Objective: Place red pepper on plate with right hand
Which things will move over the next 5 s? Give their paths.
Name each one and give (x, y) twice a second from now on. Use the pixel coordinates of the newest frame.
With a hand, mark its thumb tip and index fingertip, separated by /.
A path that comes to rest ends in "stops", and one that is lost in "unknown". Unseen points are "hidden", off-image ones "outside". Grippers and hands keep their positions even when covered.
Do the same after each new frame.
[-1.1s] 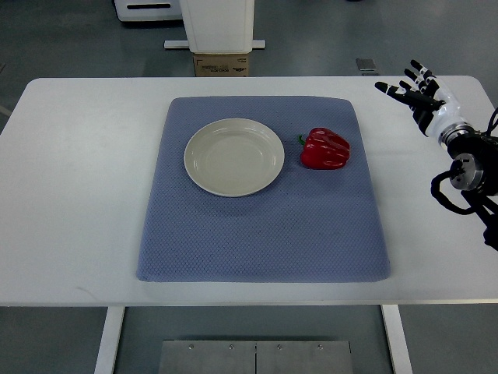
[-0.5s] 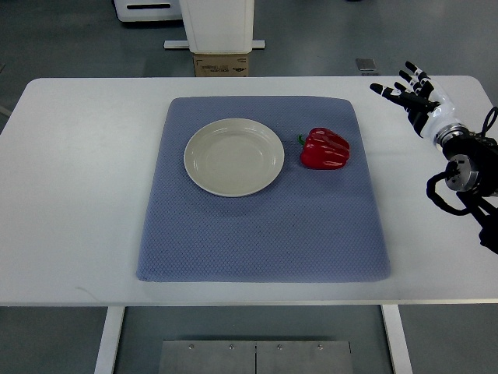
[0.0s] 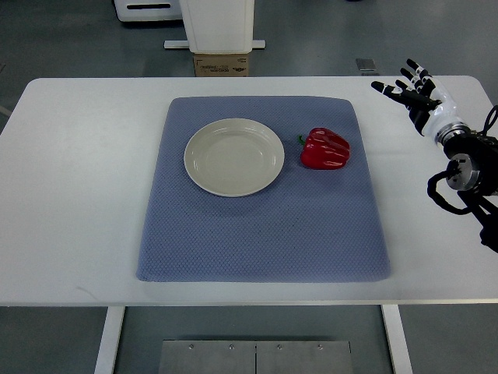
five-fingered robot hand: (373, 84)/(409, 61) (375, 84)/(410, 59) (375, 84)/(410, 59) (376, 84)/(410, 58) (374, 84)/(407, 57) (368, 88)/(400, 57) (345, 109)/(368, 62) (328, 135)/(330, 74) (322, 153)/(311, 90) (323, 165)/(308, 106) (326, 169)/(311, 119)

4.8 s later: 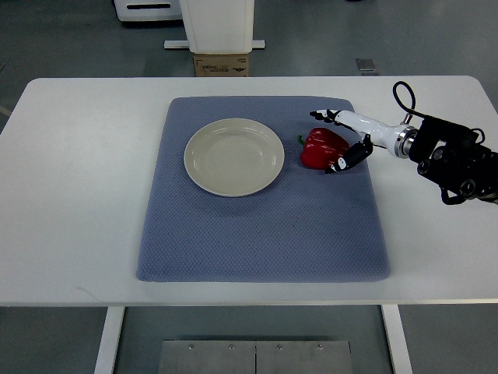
red bell pepper: (324, 149) (325, 147) (325, 139) (292, 109) (268, 118) (244, 127) (237, 138) (241, 151) (244, 159) stops
five-fingered robot hand: (326, 171)/(310, 114) (326, 168)/(311, 126) (324, 159)/(314, 118) (292, 131)/(280, 87) (269, 140)/(255, 95) (245, 149)/(230, 104) (239, 159)/(223, 115) (243, 171)/(226, 129) (246, 179)/(229, 138) (242, 175)/(224, 114) (256, 140)/(255, 76)

